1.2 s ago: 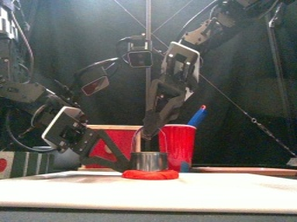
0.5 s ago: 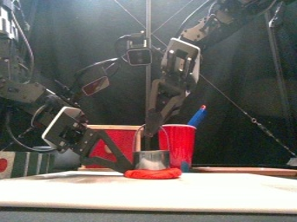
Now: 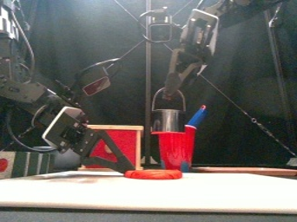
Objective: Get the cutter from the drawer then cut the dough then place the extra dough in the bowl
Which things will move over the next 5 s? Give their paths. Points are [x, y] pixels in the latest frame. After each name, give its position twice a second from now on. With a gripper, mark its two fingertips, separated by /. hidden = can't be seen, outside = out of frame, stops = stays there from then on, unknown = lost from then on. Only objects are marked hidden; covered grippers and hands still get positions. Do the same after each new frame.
round metal cutter with handle: [168, 115] [216, 154] [216, 156] [220, 159] stops
red dough ring: [153, 174] [152, 173] [152, 172] [151, 173] [151, 173] [151, 173] [151, 174] [151, 167] [155, 125] [116, 102] [79, 106]
robot's left gripper: [120, 160]/[120, 161] [124, 144]/[124, 143] [128, 132]/[129, 129] [131, 129]/[131, 126] [144, 148]/[143, 152] [142, 157]/[141, 162] [143, 162]/[141, 165] [145, 155]/[143, 157] [142, 91]/[144, 87] [103, 87]/[106, 84] [72, 97]/[76, 93]
robot's right gripper: [184, 93]/[184, 97] [212, 124]/[210, 127] [219, 121]/[212, 133] [211, 109]/[205, 123] [192, 95]/[189, 110] [193, 96]/[190, 112] [192, 96]/[190, 112] [192, 96]/[190, 112] [188, 95]/[188, 110] [177, 87]/[176, 100] [164, 63]/[162, 76]

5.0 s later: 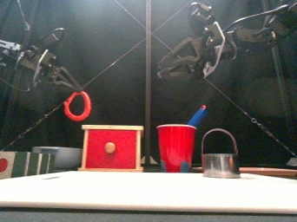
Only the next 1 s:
red dough ring: [77, 106] [61, 128] [58, 130]
robot's left gripper: [71, 98]/[75, 94] [61, 112]/[67, 106] [51, 123]/[63, 111]
robot's right gripper: [163, 63]/[162, 76] [163, 65]/[162, 79] [160, 72]/[160, 85]

